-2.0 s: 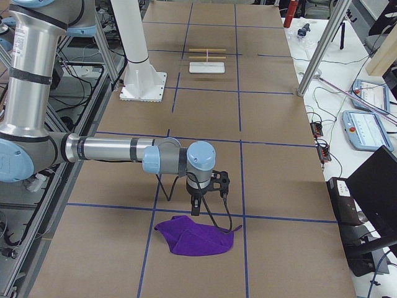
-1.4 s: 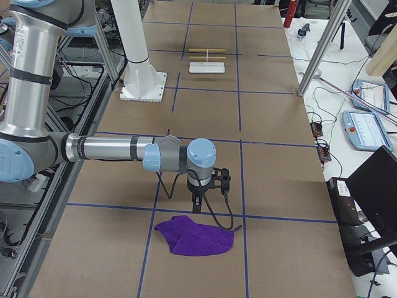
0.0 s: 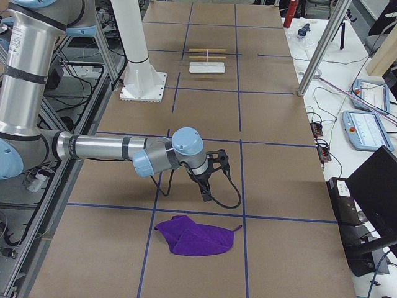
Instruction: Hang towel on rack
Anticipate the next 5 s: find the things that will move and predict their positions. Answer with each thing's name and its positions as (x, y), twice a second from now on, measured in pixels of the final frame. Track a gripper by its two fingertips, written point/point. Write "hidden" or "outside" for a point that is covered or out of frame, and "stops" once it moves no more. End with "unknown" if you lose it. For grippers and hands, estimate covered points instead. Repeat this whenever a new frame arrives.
purple towel: (197, 237) (197, 237) (197, 237) (197, 237) (197, 237) (199, 227) (208, 208) (229, 162) (232, 125) (232, 99) (229, 88)
robot's left gripper: outside outside outside outside outside outside outside outside (244, 1)/(240, 4) (240, 21)/(242, 20) (233, 44)/(239, 43)
robot's right gripper: (204, 177)/(208, 197) (187, 191)/(192, 208) (174, 211)/(179, 227) (171, 216)/(176, 229) (170, 218)/(174, 227) (174, 218)/(174, 218) (198, 181)/(198, 182) (228, 138)/(229, 138) (235, 93)/(235, 93) (230, 65)/(230, 65) (226, 51)/(226, 51)

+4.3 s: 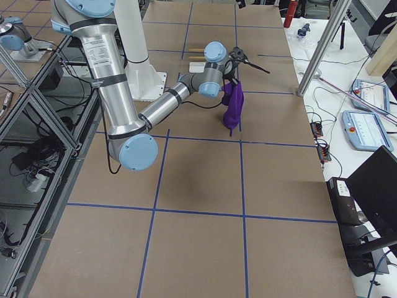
purple towel: (233, 104) (230, 93) (227, 81) (225, 71) (224, 70) (224, 69) (220, 67) (215, 64) (214, 61) (214, 57) (213, 53)
robot's left gripper: (243, 12)/(242, 12) (236, 36)/(240, 34) (230, 51)/(237, 48) (227, 56)/(235, 54) (228, 58)/(232, 57) (229, 55)/(229, 55) (227, 52)/(227, 52) (219, 44)/(219, 44) (213, 41)/(213, 41) stops
robot's right gripper: (232, 74)/(232, 74) (228, 56)/(228, 56) (225, 48)/(225, 49) (224, 47)/(225, 47) (224, 46)/(225, 47) (222, 52)/(222, 52) (215, 52)/(221, 64) (221, 70)/(228, 84) (222, 102)/(231, 115) (218, 128)/(228, 142) (211, 146)/(220, 161)

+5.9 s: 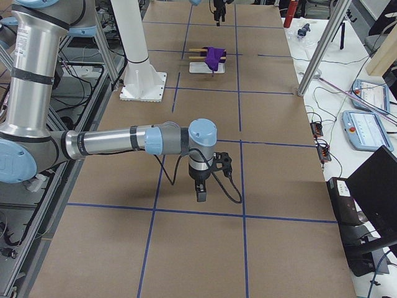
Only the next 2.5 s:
robot's left gripper: (223, 22)/(218, 27) (227, 4)/(224, 11) outside/(219, 1) outside/(215, 0) stops
robot's right gripper: (197, 179)/(200, 199) (193, 189)/(195, 210) stops

